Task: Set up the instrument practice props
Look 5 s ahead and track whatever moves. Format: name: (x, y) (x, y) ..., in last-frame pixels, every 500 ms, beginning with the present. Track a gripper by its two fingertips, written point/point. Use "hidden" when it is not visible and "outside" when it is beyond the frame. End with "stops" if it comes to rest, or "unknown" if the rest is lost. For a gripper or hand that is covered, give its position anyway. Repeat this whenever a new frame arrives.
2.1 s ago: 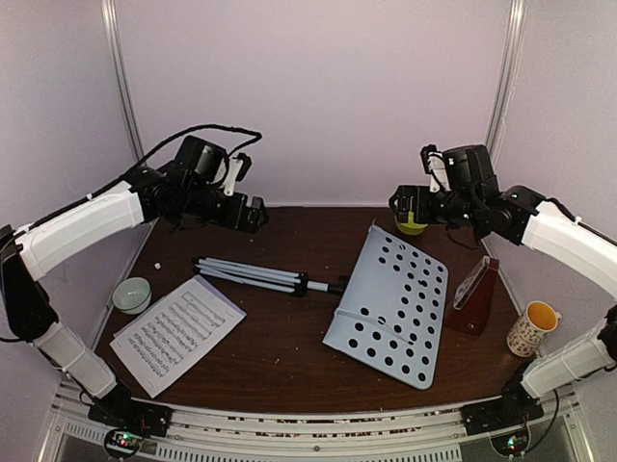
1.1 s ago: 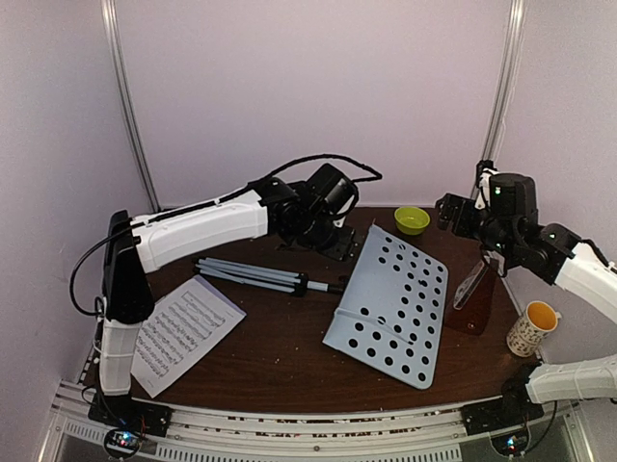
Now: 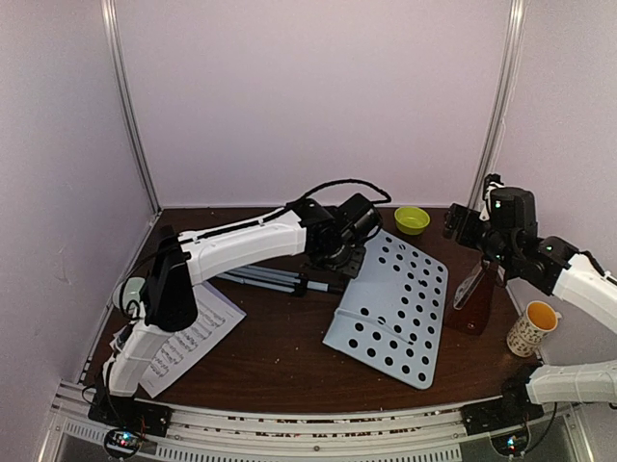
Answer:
light blue music stand: (355, 299) (355, 299) (355, 299) (355, 299) (353, 299) (349, 299) (343, 279) (343, 222) (351, 184) (350, 147) (346, 140)
left gripper: (362, 261)/(352, 277) (373, 256)/(362, 273) (383, 252)/(372, 269) (375, 264)/(362, 278) (367, 273)/(352, 286) (364, 272)/(349, 285) (344, 245)/(333, 257) (308, 180)/(305, 193) (310, 157)/(306, 167) (319, 134)/(313, 146) (315, 132)/(310, 144)
right gripper: (447, 211)/(445, 235) (447, 211)/(445, 235) (446, 211)/(445, 235) (449, 210)/(446, 234) (452, 209)/(449, 233) (459, 207)/(456, 232) (483, 194)/(483, 227) (494, 184)/(496, 222) (471, 188)/(477, 226) (406, 186)/(421, 221) (357, 188)/(370, 216)

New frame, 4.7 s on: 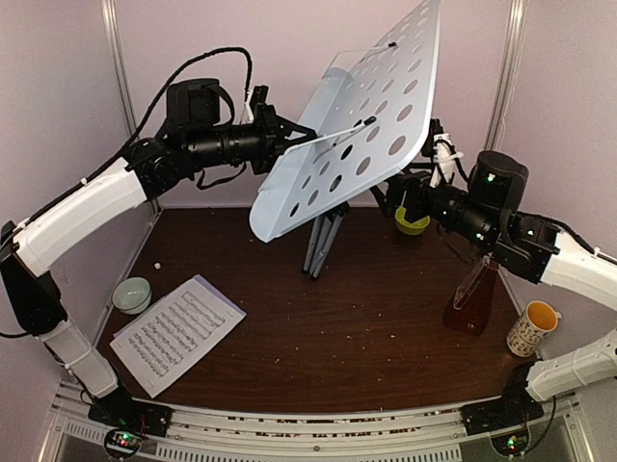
light blue music stand: (347, 142) (344, 137) (344, 135) (344, 133) (348, 134) (346, 134) (352, 132) (366, 125) (375, 122) (378, 121) (383, 121)
left gripper: (317, 133)/(312, 144) (313, 132)/(309, 143) (311, 132)/(308, 142) (313, 128)/(308, 140) (252, 91)/(249, 123) (227, 152)/(221, 176) (272, 237)/(264, 253) (326, 267)/(318, 287) (344, 259)/(335, 287) (347, 262)/(339, 288) (350, 260)/(340, 284)
right gripper: (371, 185)/(388, 215) (344, 192)/(355, 217) (329, 193)/(336, 214) (327, 194)/(331, 213) (330, 194)/(333, 214) (342, 171)/(344, 190) (357, 151)/(359, 172) (370, 143)/(370, 164) (376, 141)/(375, 163) (378, 141)/(376, 164) (381, 140)/(378, 163)

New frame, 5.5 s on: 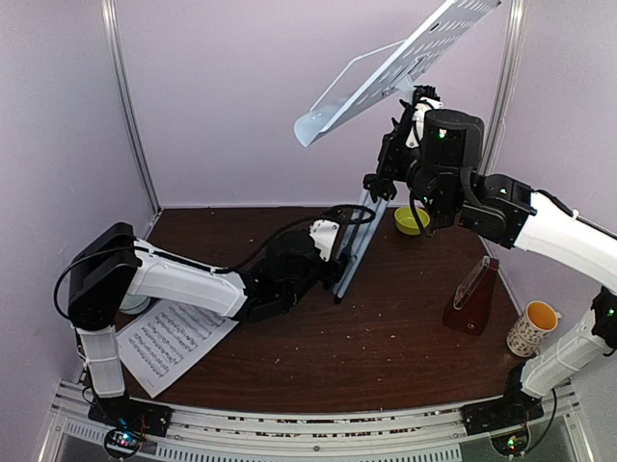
light blue music stand: (388, 121) (384, 121) (375, 120) (367, 121) (363, 122) (355, 125) (341, 127) (329, 131) (333, 145) (334, 143) (329, 136)
left gripper: (353, 257)/(340, 279) (348, 255)/(337, 277) (334, 252)/(329, 275) (326, 246)/(325, 266) (324, 239)/(326, 255) (321, 237)/(325, 251) (315, 237)/(320, 251) (311, 238)/(317, 252) (314, 250)/(322, 260) (305, 250)/(313, 263) (303, 245)/(311, 257)
right gripper: (385, 140)/(381, 163) (381, 137)/(379, 162) (374, 132)/(375, 158) (368, 131)/(371, 156) (362, 132)/(367, 157) (355, 131)/(361, 156) (346, 126)/(353, 150) (338, 124)/(346, 148) (340, 143)/(346, 166) (338, 139)/(344, 162) (336, 129)/(344, 153)

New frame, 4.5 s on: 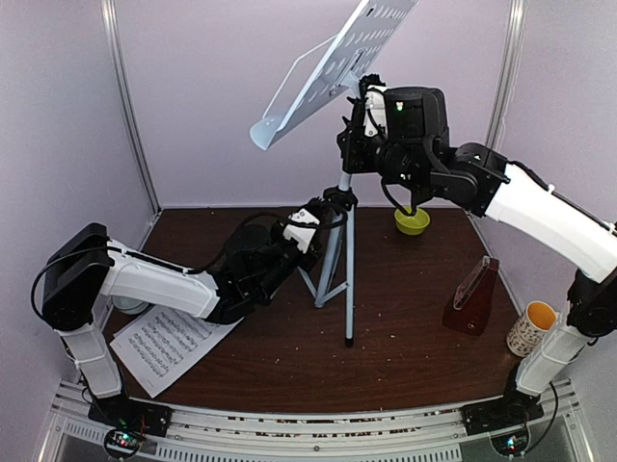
light blue music stand: (335, 142) (329, 136) (326, 134) (325, 147) (326, 147) (326, 147) (326, 146) (326, 146) (326, 146) (324, 147) (323, 153)
left gripper: (305, 250)/(312, 263) (303, 244)/(311, 257) (303, 242)/(311, 255) (301, 267)/(311, 282) (301, 267)/(308, 279) (300, 267)/(308, 277) (295, 276)/(284, 293) (295, 288)/(281, 302) (301, 291)/(286, 302) (300, 288)/(287, 300) (291, 298)/(275, 309)
right gripper: (338, 139)/(344, 162) (335, 128)/(344, 152) (333, 124)/(342, 148) (323, 149)/(336, 172) (320, 149)/(334, 172) (332, 124)/(336, 150) (349, 189)/(366, 221) (351, 267)/(371, 288) (348, 298)/(369, 313) (352, 297)/(372, 310) (362, 305)/(381, 318)

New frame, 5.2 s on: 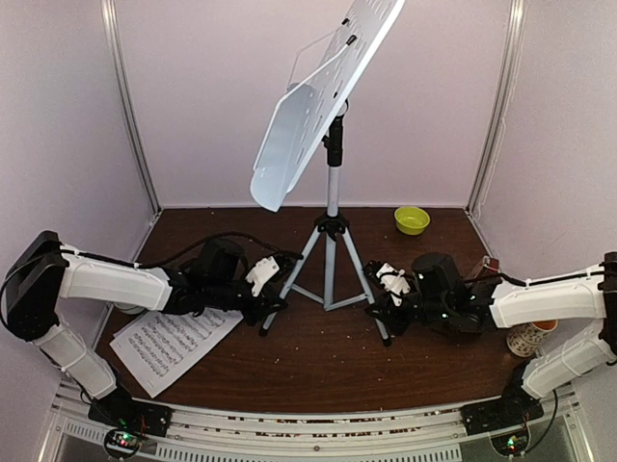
light blue music stand: (323, 155) (307, 145) (305, 133) (328, 128) (353, 127) (368, 130) (368, 130) (368, 130) (369, 128) (367, 125) (350, 123)
left gripper: (287, 302)/(271, 313) (281, 298)/(266, 308) (282, 288)/(270, 300) (299, 300)/(282, 311) (326, 306)/(308, 317) (322, 300)/(302, 314) (314, 253)/(294, 264) (319, 232)/(300, 240) (326, 230)/(309, 238) (327, 224)/(310, 233) (311, 225)/(294, 237)
right gripper: (365, 309)/(385, 322) (355, 296)/(374, 309) (353, 270)/(371, 283) (359, 259)/(376, 274) (368, 245)/(386, 265) (374, 254)/(391, 274) (375, 265)/(393, 284) (378, 273)/(394, 290) (379, 269)/(393, 285) (375, 258)/(388, 275) (367, 253)/(381, 270)

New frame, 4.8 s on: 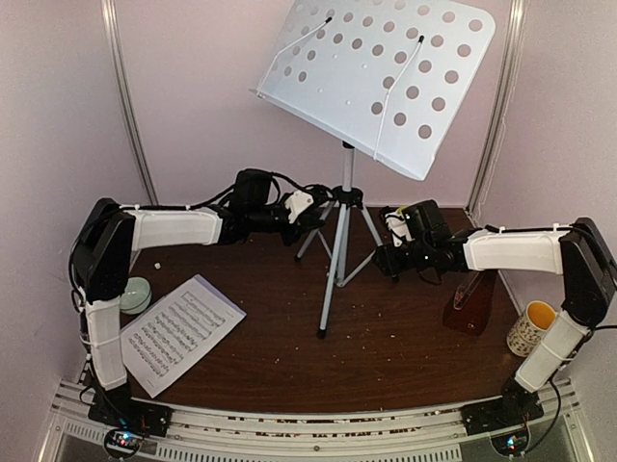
light blue music stand: (364, 123) (335, 122) (322, 118) (326, 114) (330, 111) (331, 111) (333, 110) (339, 112) (343, 114) stops
left gripper: (325, 222)/(308, 232) (298, 228)/(281, 242) (289, 229)/(275, 249) (300, 233)/(290, 254) (306, 235)/(299, 256) (308, 236)/(300, 257) (309, 236)/(301, 258) (312, 242)/(303, 264) (309, 256)/(295, 276) (266, 289)/(256, 307) (242, 310)/(236, 326)
right gripper: (373, 256)/(387, 273) (362, 250)/(376, 266) (356, 248)/(372, 264) (360, 241)/(377, 259) (359, 241)/(376, 259) (352, 247)/(371, 266) (346, 254)/(366, 273) (347, 258)/(368, 278) (351, 262)/(372, 282) (355, 270)/(378, 291) (359, 275)/(385, 298)

